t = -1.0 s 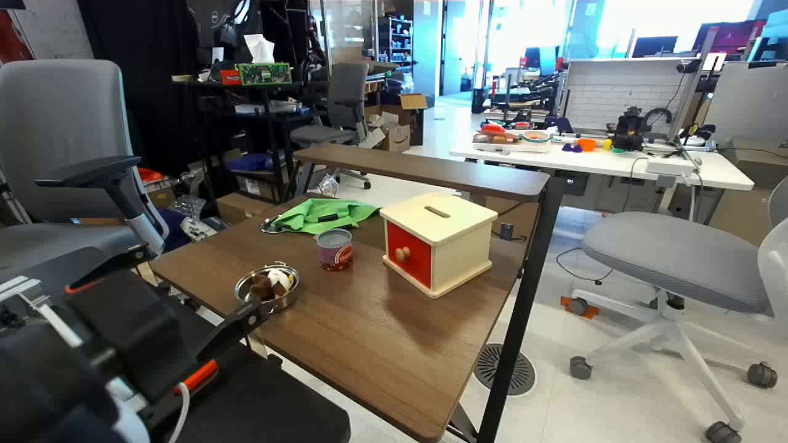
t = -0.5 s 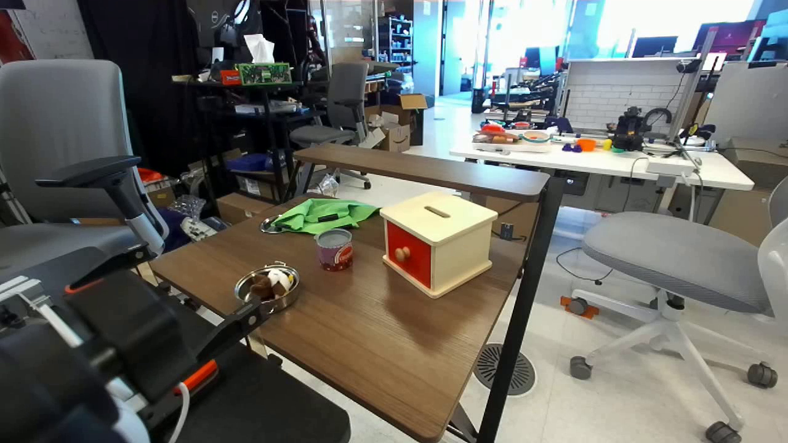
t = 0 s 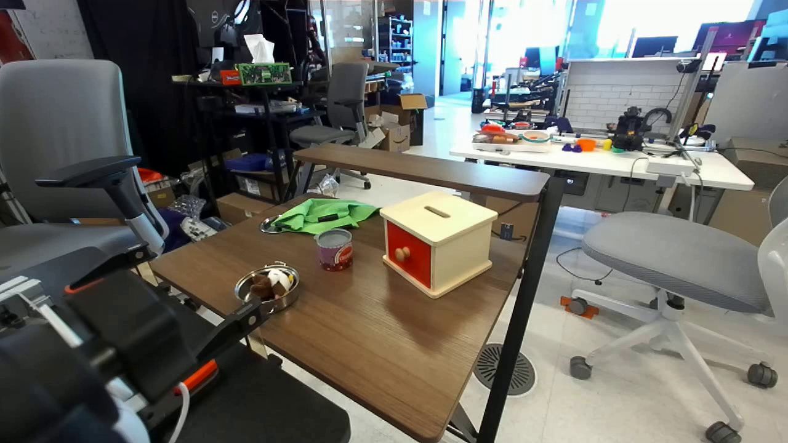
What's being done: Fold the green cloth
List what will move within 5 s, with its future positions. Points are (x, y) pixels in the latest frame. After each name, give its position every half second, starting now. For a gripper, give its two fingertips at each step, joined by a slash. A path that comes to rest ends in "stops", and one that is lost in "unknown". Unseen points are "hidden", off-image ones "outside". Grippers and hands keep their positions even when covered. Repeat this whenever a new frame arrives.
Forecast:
gripper: outside outside (224, 106)/(169, 104) (234, 141)/(183, 138) (234, 140)/(184, 137) (221, 155)/(167, 149) (236, 189)/(182, 188) (256, 188)/(207, 191) (280, 184)/(235, 188) (280, 202)/(237, 206) (289, 212)/(249, 215)

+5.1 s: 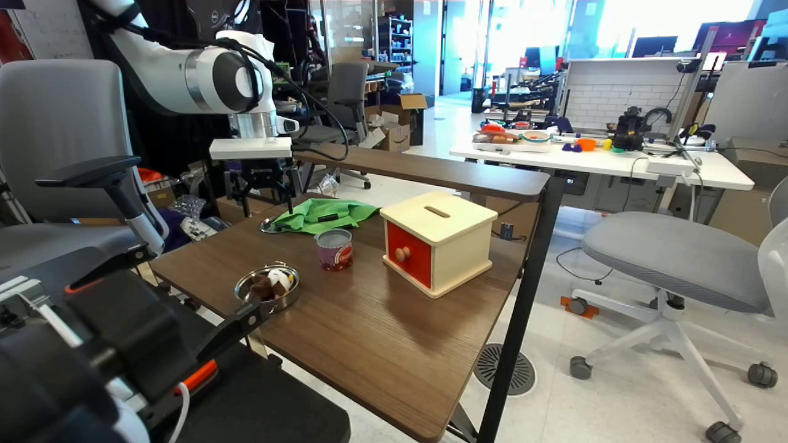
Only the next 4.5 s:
green cloth: (323, 215) (323, 215) (324, 215) (318, 216) (306, 216) (272, 214) (251, 214) (263, 230) (262, 237) (265, 238)
gripper: (291, 213)/(251, 216) (299, 216)/(263, 219) (298, 223)/(284, 224) (293, 223)/(292, 223) (274, 218)/(273, 218) (235, 193)/(234, 193) (229, 176)/(227, 175) (259, 211)/(258, 211) (267, 240)/(266, 239) (282, 246)/(271, 243)

